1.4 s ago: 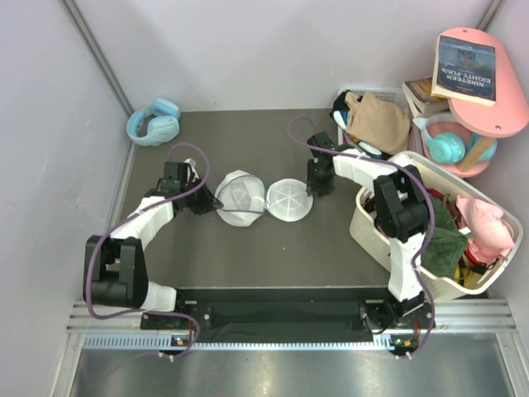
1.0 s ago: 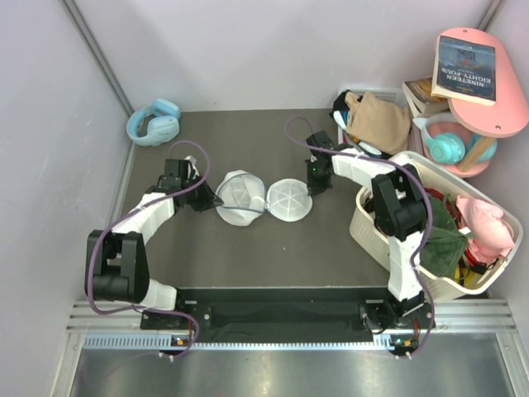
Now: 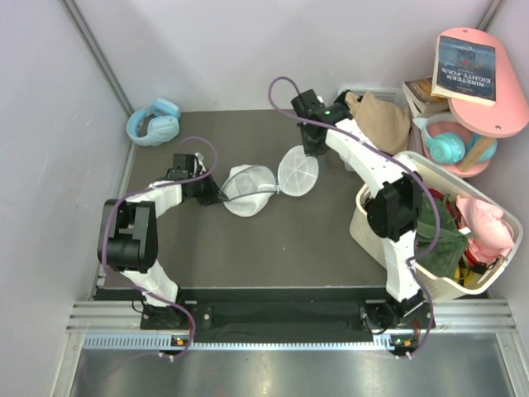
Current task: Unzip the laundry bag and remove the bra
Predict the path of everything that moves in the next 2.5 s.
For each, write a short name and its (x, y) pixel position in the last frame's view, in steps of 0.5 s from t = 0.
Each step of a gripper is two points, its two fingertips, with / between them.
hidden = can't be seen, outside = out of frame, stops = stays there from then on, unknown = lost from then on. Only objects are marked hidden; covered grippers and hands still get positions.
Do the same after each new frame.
white mesh laundry bag: (269, 183) (256, 190) (250, 193) stops
left gripper: (225, 201)/(227, 198) (226, 204)/(228, 201) (226, 203)/(229, 200) (218, 203)/(227, 194) (207, 200)/(218, 190) (194, 197)/(206, 186)
right gripper: (310, 156)/(314, 156) (276, 166)/(281, 166) (235, 179)/(239, 179) (228, 185)/(233, 185) (233, 181)/(240, 182) (244, 171)/(255, 173)

